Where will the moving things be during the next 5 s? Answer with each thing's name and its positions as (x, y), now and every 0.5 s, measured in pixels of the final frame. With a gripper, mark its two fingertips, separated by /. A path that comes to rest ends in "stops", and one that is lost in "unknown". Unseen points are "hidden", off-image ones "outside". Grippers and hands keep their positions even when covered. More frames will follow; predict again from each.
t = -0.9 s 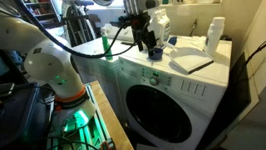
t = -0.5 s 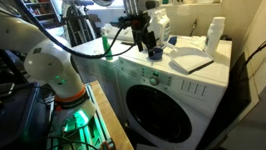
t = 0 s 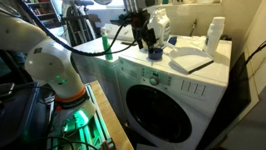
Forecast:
gripper: (152, 54)/(142, 50) (148, 29)/(141, 28) (157, 31)/(151, 29) (159, 30)/(153, 27) (160, 29)/(154, 26) (158, 35)/(152, 31) (161, 38)/(155, 33) (162, 40)/(156, 36) (160, 41)/(156, 38) (160, 42)/(156, 39) (158, 42)/(157, 41)

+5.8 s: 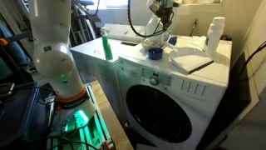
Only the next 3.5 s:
black pen: (159, 33) (159, 30) (159, 37) (160, 45) (158, 48) (155, 46) (153, 46) (152, 48)
gripper: (165, 31)/(164, 30) (165, 26)/(165, 26) (166, 34)/(165, 34) (166, 44)/(165, 44) (166, 46)/(165, 45) (161, 45)/(160, 44) (160, 43)/(158, 43) (157, 45)/(156, 45)

